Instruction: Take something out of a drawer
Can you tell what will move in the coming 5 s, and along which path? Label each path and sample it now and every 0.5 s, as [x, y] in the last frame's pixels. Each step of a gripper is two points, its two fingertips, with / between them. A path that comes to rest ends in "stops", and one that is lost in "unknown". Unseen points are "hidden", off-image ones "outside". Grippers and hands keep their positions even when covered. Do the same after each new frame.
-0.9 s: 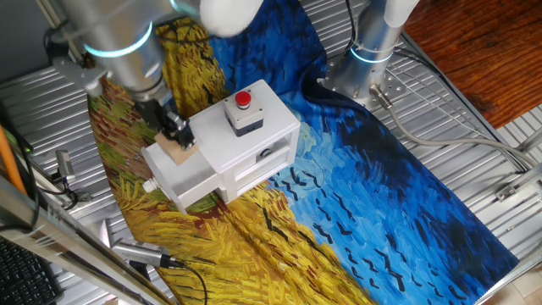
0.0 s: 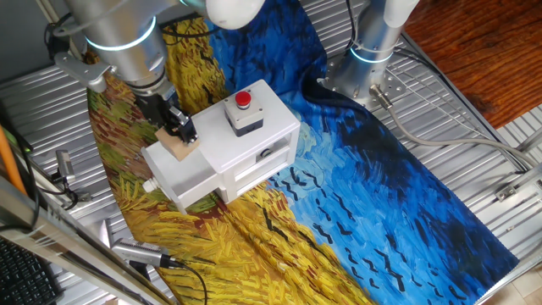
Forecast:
wooden block: [177, 142] [166, 124] [161, 116] [157, 111] [152, 109] [151, 113] stops
gripper: [186, 141]/[166, 129] [174, 125]/[155, 111] [167, 113]/[147, 103] [167, 111]/[146, 101] [161, 109]/[142, 98] [160, 114]/[140, 105] [160, 116]/[141, 106] [160, 116]/[142, 106] [158, 115]/[139, 106] outside [158, 114]/[140, 105]

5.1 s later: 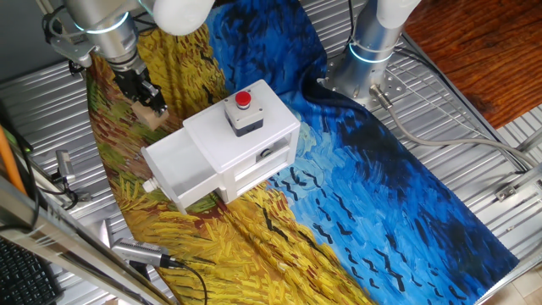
wooden block: [151, 114] [153, 121] [154, 127] [154, 129] stops
gripper: [158, 114]/[140, 105] [160, 122]/[143, 113] [163, 129]/[147, 120] [163, 130]/[146, 121] [165, 133]/[148, 125] [166, 135]/[149, 126] [165, 136]/[149, 127] [165, 133]/[148, 125] [166, 129]/[144, 118] [166, 122]/[147, 112] [159, 120]/[153, 117]

